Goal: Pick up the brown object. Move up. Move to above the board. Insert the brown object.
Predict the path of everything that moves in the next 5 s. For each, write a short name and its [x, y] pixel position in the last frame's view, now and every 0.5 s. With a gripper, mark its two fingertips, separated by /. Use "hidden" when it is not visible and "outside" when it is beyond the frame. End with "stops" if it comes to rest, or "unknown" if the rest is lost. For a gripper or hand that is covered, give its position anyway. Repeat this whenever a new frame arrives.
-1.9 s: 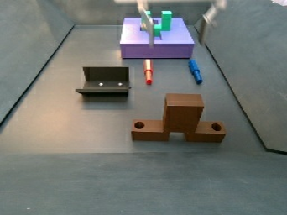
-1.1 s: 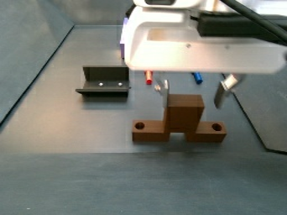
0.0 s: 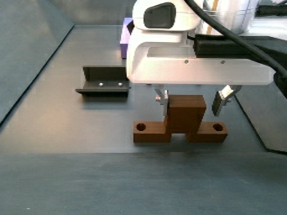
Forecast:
brown T-shaped block with two holes: [181, 121] [186, 120] [188, 120] [187, 119] [186, 117] [193, 94] [211, 38] [193, 8] [167, 0] hidden hidden
gripper: [165, 111]/[212, 112] [166, 115]/[211, 116] [178, 115]/[199, 116] [175, 112]/[195, 113] [175, 111]/[195, 112] [179, 96]/[201, 97] [195, 25]/[225, 26] outside outside outside outside

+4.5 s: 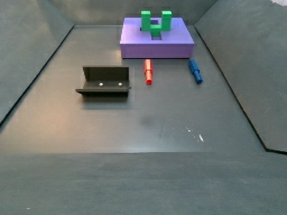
brown T-shaped block with two holes: hidden hidden hidden [175, 0] [165, 1] [159, 2] [156, 4] [157, 7] [158, 13] [158, 18] [156, 21]
gripper: outside outside outside outside outside outside outside outside outside/[156, 2] [155, 7]/[156, 10] [155, 7]/[155, 11]

